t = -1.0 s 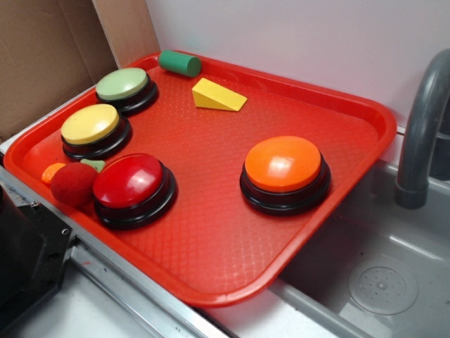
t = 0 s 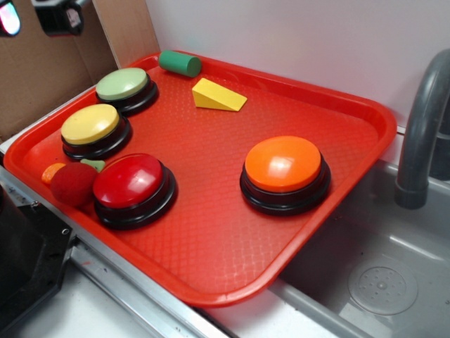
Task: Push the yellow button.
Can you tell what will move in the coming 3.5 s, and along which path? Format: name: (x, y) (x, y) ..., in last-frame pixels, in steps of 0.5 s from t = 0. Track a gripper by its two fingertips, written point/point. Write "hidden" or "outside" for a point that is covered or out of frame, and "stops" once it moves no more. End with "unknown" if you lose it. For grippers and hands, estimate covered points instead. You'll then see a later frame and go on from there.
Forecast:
robot's right gripper: (19, 32)/(70, 31) (26, 58)/(70, 62) (59, 78)/(98, 90) (76, 95)/(111, 110) (61, 105)/(95, 119) (57, 99)/(92, 112) (45, 87)/(82, 98) (49, 74)/(87, 85)

